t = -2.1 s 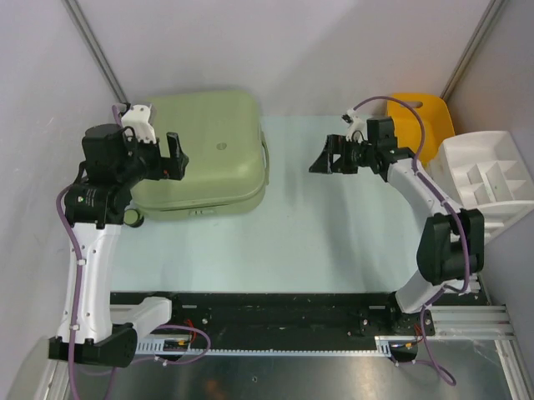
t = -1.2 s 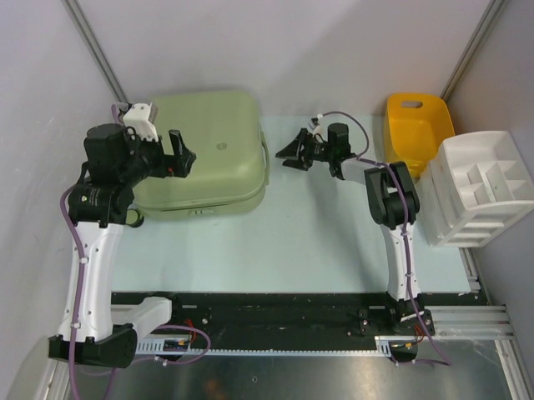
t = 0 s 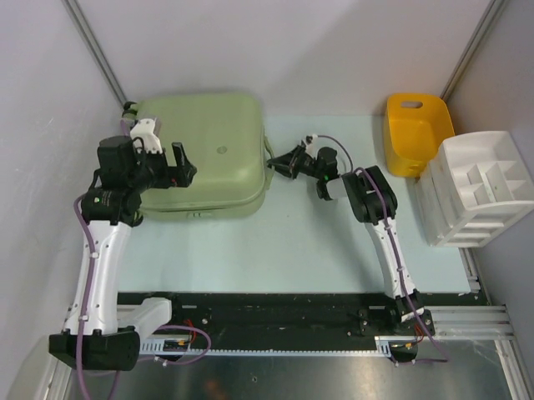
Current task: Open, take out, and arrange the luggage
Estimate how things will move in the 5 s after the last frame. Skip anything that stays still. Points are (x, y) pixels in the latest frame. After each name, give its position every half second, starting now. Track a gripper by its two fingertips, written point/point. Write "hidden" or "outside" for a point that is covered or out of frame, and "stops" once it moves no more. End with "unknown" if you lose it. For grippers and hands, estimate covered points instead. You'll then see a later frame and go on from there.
green hard-shell suitcase: (200, 157) (218, 171) (219, 172) (219, 172) (219, 171) (222, 165) (231, 160) (240, 165) (239, 165) (230, 161) (227, 160)
robot's left gripper: (164, 167)/(194, 167) (147, 182)/(174, 173) (136, 209)/(154, 187) (139, 213)/(152, 189) (140, 209)/(145, 186) (149, 172)/(158, 153) (169, 139)/(184, 127) (201, 123)/(218, 118) (157, 158)/(175, 148) (142, 217)/(153, 198) (159, 223)/(172, 209)
robot's right gripper: (269, 162)/(269, 164) (285, 195)/(286, 199) (325, 148)/(337, 151) (309, 106)/(325, 109) (281, 130)/(293, 134) (292, 147)/(299, 151) (289, 183)/(297, 182) (286, 218)/(294, 213) (280, 221)/(288, 212) (236, 216)/(247, 204) (295, 193)/(307, 186)

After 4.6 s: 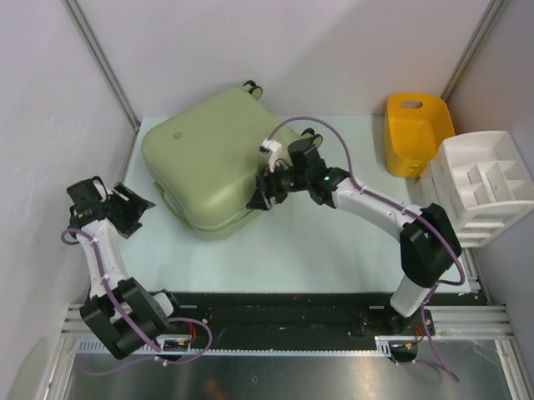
green hard-shell suitcase: (227, 160) (227, 160) (228, 158) (232, 152) (232, 152) (234, 152) (237, 150) (242, 144) (245, 140) stops
robot's left gripper: (141, 223)/(153, 205) (164, 221)/(177, 209) (177, 208)/(177, 208) (177, 198)/(177, 197) (177, 198)/(178, 197) (178, 198)/(178, 197) (181, 192)/(182, 192) (183, 180)/(183, 180) (184, 172)/(184, 171) (185, 168)/(186, 168) (163, 155)/(182, 148)
robot's right gripper: (247, 206)/(258, 196) (309, 193)/(323, 188) (327, 191)/(342, 188) (299, 194)/(309, 184) (285, 192)/(295, 184) (296, 186)/(296, 186) (309, 178)/(309, 178) (314, 164)/(314, 164) (308, 149)/(308, 149) (302, 136)/(302, 136) (308, 140)/(319, 134)

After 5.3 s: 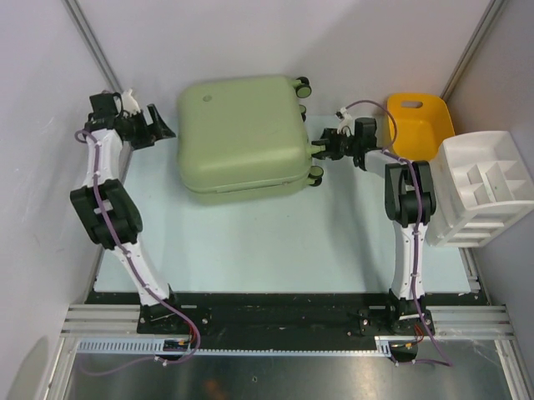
green hard-shell suitcase: (248, 140) (246, 143) (248, 149) (252, 155) stops
robot's left gripper: (155, 143)/(174, 135) (156, 171)/(172, 158) (177, 197)/(188, 183) (184, 165)/(191, 151) (163, 134)/(185, 134) (212, 145)/(234, 168) (236, 171)/(252, 197) (243, 177)/(255, 208) (250, 186)/(255, 218) (273, 200)/(263, 229) (270, 206)/(259, 224)
robot's right gripper: (307, 154)/(317, 153) (305, 174)/(310, 176) (284, 224)/(289, 223) (275, 217)/(279, 213) (272, 204)/(284, 191) (312, 182)/(330, 168) (286, 206)/(297, 193) (289, 196)/(293, 191) (290, 193)/(290, 193) stops

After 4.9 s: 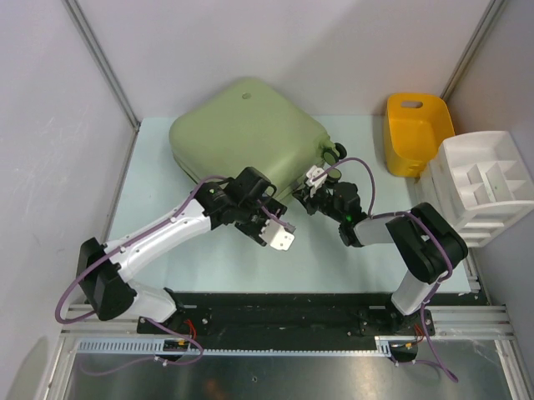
green hard-shell suitcase: (253, 156) (252, 156) (251, 157) (248, 156) (244, 154) (240, 152) (240, 153) (240, 153) (240, 155) (240, 159) (252, 160)
robot's left gripper: (270, 206)/(259, 225) (266, 208)/(255, 226) (250, 208)/(241, 224) (248, 204)/(240, 217) (245, 202)/(237, 215) (244, 202)/(235, 214) (242, 203)/(234, 215) (238, 184)/(232, 217) (156, 164)/(184, 169) (171, 167)/(188, 158) (200, 122)/(215, 120)
robot's right gripper: (294, 192)/(294, 192) (305, 184)/(305, 184) (324, 175)/(324, 175) (325, 163)/(325, 163) (322, 152)/(322, 152) (310, 137)/(310, 137) (299, 136)/(305, 130) (316, 136)/(328, 129) (314, 171)/(321, 173) (307, 197)/(309, 198) (294, 229)/(299, 229)

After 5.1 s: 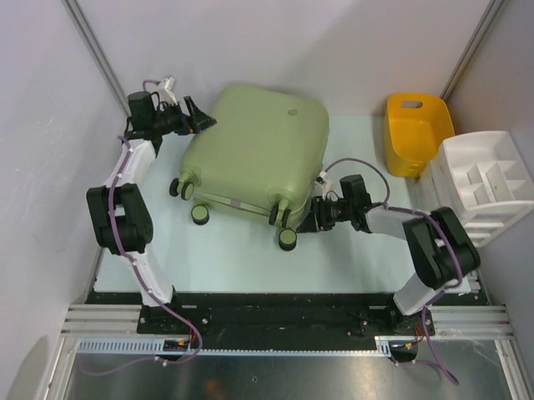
green hard-shell suitcase: (255, 160) (255, 160) (245, 160) (233, 159) stops
robot's left gripper: (199, 121)/(215, 120) (179, 134)/(206, 145) (196, 187)/(219, 201) (192, 199)/(214, 216) (184, 192)/(210, 207) (178, 186)/(207, 193) (176, 183)/(206, 186) (179, 189)/(208, 193) (177, 190)/(206, 197) (187, 205)/(212, 223) (202, 212)/(222, 234)
robot's right gripper: (296, 230)/(301, 229) (316, 208)/(322, 200) (278, 218)/(283, 207) (263, 216)/(271, 197) (299, 201)/(318, 185) (280, 225)/(299, 202) (259, 230)/(278, 207) (263, 220)/(282, 204) (271, 207)/(271, 207) (278, 205)/(278, 205) (276, 206)/(276, 206)

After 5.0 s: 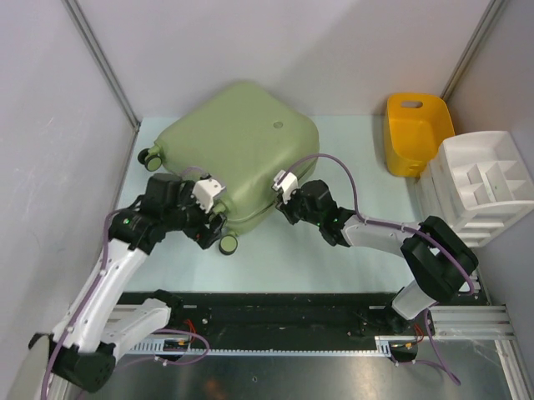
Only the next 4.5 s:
green hard-shell suitcase: (233, 159) (233, 159) (233, 159) (230, 159) (229, 159) (225, 157) (223, 156) (221, 150) stops
robot's left gripper: (203, 212)/(222, 234) (210, 213)/(222, 226) (210, 212)/(221, 224) (200, 209)/(210, 221) (189, 208)/(199, 219) (166, 200)/(177, 211) (165, 199)/(175, 210) (165, 192)/(175, 203) (166, 187)/(176, 197) (142, 158)/(170, 171)
robot's right gripper: (276, 206)/(276, 206) (274, 203)/(274, 203) (274, 202)/(274, 202) (282, 196)/(282, 196) (313, 172)/(313, 172) (298, 183)/(298, 183) (312, 163)/(312, 163) (304, 142)/(304, 142) (287, 127)/(287, 127) (289, 130)/(301, 122)

